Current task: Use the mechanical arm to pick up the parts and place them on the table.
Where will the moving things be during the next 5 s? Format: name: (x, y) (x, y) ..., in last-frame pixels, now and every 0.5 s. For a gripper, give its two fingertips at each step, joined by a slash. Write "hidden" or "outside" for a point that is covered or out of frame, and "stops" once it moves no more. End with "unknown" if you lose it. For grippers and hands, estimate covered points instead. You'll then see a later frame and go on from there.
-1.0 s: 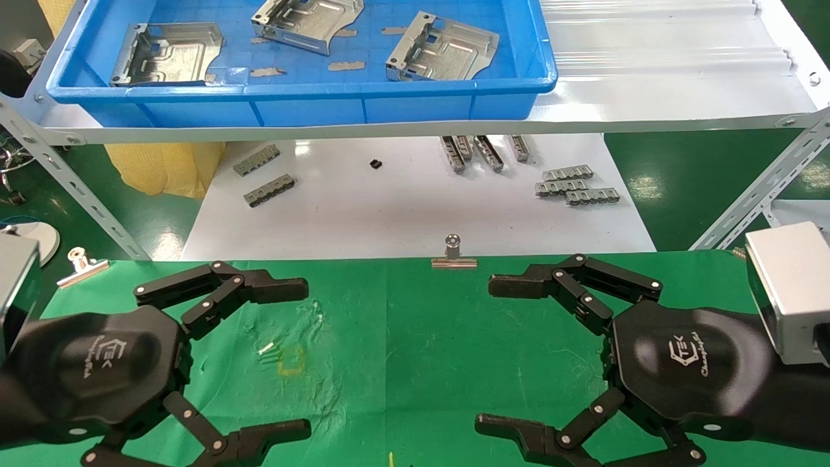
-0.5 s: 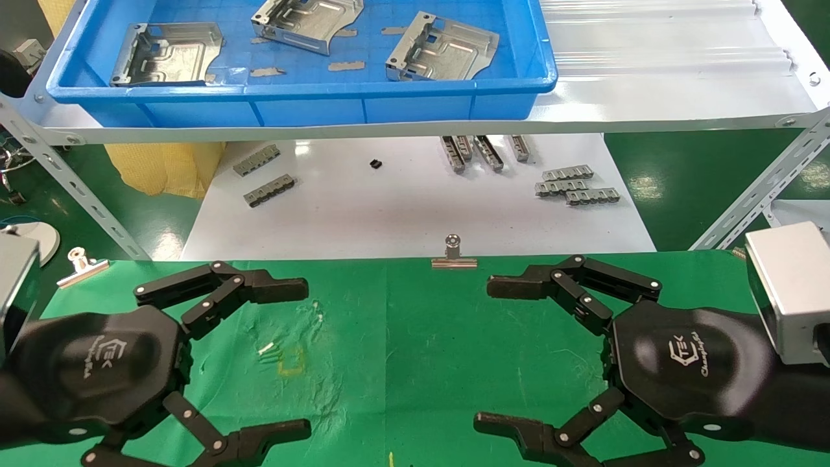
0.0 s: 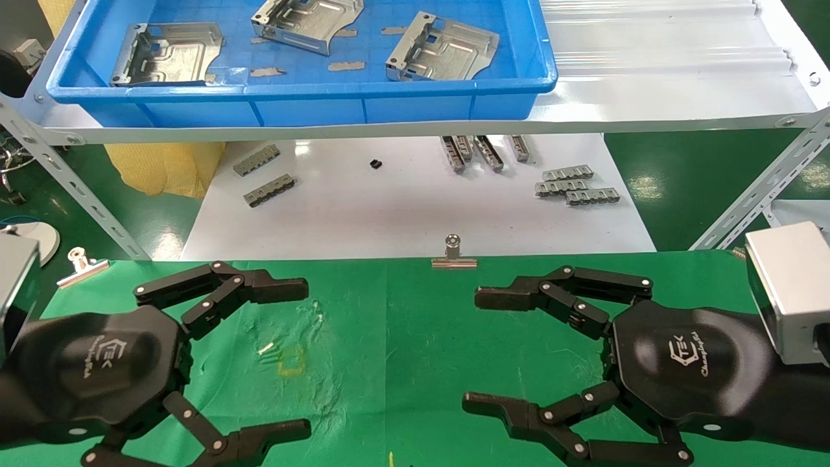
stamped metal bracket plate: (309, 17) (309, 17) (309, 17) (309, 17) (309, 17) (309, 17) (309, 17) (313, 18) (318, 49) (323, 86) (322, 145)
robot's left gripper: (311, 403)/(307, 290) (311, 403)/(307, 290) (316, 378)/(308, 268) (342, 94)/(306, 31) outside outside outside outside outside outside (312, 99)/(309, 88)
robot's right gripper: (522, 390)/(522, 306) (511, 365)/(512, 324) (508, 348)/(509, 339) (508, 346)/(508, 341) (508, 346)/(508, 341) (508, 347)/(508, 340) (509, 358)/(510, 330) (517, 382)/(518, 311) (529, 401)/(528, 299) stops

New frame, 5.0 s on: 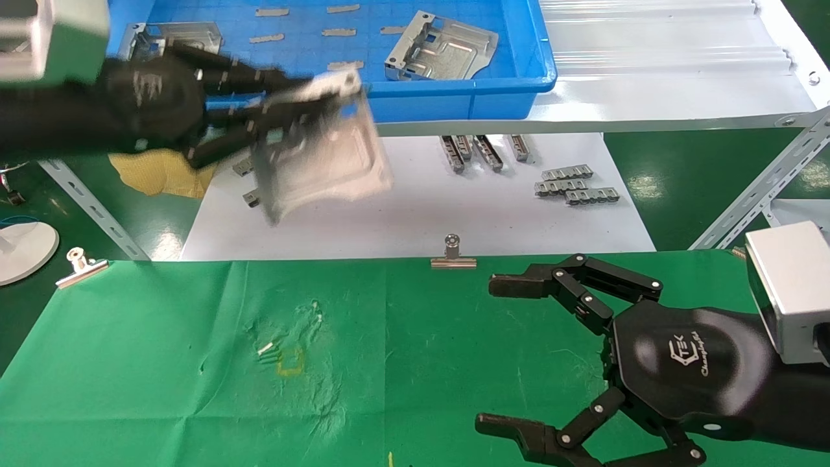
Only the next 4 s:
stamped metal bracket plate: (322, 145) (290, 310) (296, 355) stops
robot's left gripper: (312, 99)/(309, 88) (308, 264)/(308, 253) (310, 319)/(311, 310) (307, 318)/(308, 305) (313, 303)/(310, 270) (314, 308)/(306, 255) (318, 304)/(304, 241) (316, 310)/(301, 238) (313, 348)/(302, 258)

